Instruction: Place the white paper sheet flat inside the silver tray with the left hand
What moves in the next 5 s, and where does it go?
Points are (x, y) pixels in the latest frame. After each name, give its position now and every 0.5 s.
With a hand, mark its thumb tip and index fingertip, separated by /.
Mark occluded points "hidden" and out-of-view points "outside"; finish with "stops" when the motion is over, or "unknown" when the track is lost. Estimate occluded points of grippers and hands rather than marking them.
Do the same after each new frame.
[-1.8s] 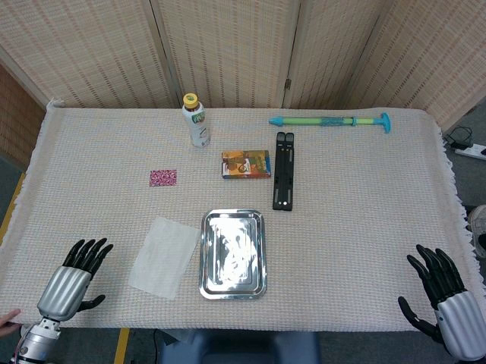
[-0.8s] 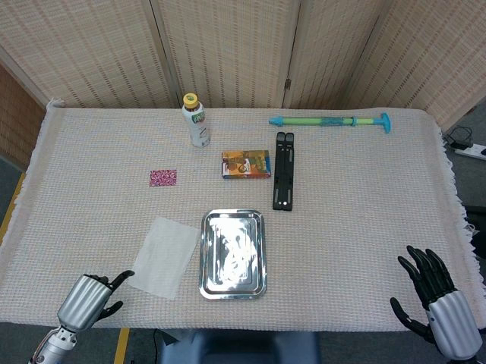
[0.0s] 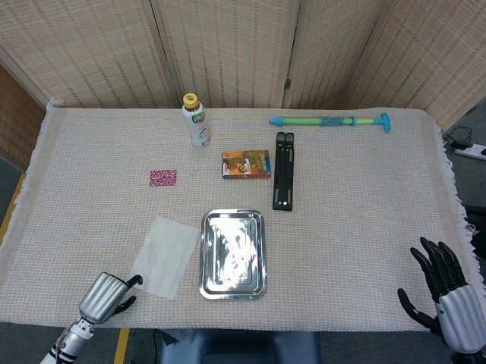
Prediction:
white paper sheet: (165, 258) (165, 258) (165, 258) (165, 257) (165, 254) (163, 247) (176, 243) (207, 250) (232, 254) (236, 259) (239, 259)
left robot hand: (135, 297)/(141, 283) (136, 293)/(141, 280) (137, 290)/(143, 277) (142, 287)/(149, 275) (144, 280)/(150, 273) (144, 269)/(148, 264) (155, 267)/(159, 261) (186, 271)/(191, 266) (211, 278)/(219, 267) (221, 283)/(233, 270) (230, 285)/(245, 271)
right robot hand: (400, 289)/(412, 248) (399, 289)/(409, 248) (397, 289)/(407, 247) (396, 288)/(405, 247) (397, 288)/(406, 247) (399, 289)/(409, 248) (408, 294)/(422, 252) (417, 295)/(435, 252) (420, 293)/(441, 249) (421, 292)/(444, 248) (424, 293)/(450, 249)

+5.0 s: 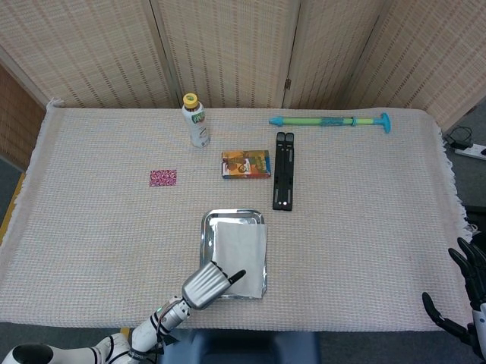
left robot hand: (230, 285)/(245, 271) (232, 278)/(254, 258) (232, 282)/(254, 262) (232, 283)/(254, 263) (232, 282)/(253, 263) (225, 279)/(245, 259) (219, 281)/(239, 260) (210, 280)/(231, 257) (204, 294)/(221, 284) (209, 297)/(226, 293) (215, 295)/(229, 291)
right robot hand: (424, 293)/(450, 249) (424, 293)/(448, 249) (422, 294)/(445, 250) (422, 294)/(445, 250) (422, 294)/(447, 250) (422, 294)/(446, 250) (421, 293)/(444, 250) (417, 292)/(438, 249) (412, 289)/(432, 246) (413, 287)/(433, 244) (417, 286)/(438, 243)

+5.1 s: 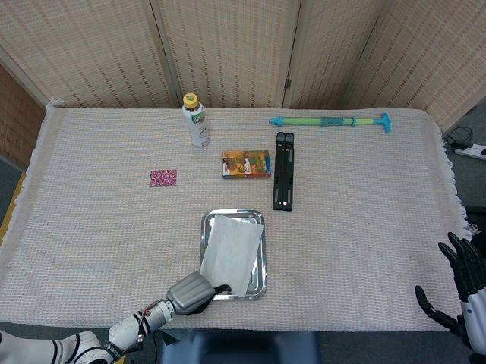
left robot hand: (216, 295)/(230, 290) (223, 295)/(240, 290) (225, 284)/(245, 274) (228, 261)/(246, 245) (229, 253)/(246, 237) (230, 251)/(245, 236) (228, 252)/(241, 236) (226, 252)/(238, 236) (229, 249)/(242, 233) (202, 239)/(222, 215) (100, 271)/(111, 227)
right robot hand: (418, 286)/(440, 243) (421, 287)/(445, 243) (421, 288)/(445, 245) (421, 288)/(445, 244) (422, 288)/(445, 244) (424, 288)/(448, 245) (424, 289)/(450, 246) (424, 290)/(450, 247) (424, 291)/(450, 248) (418, 290)/(439, 247) (406, 284)/(418, 240)

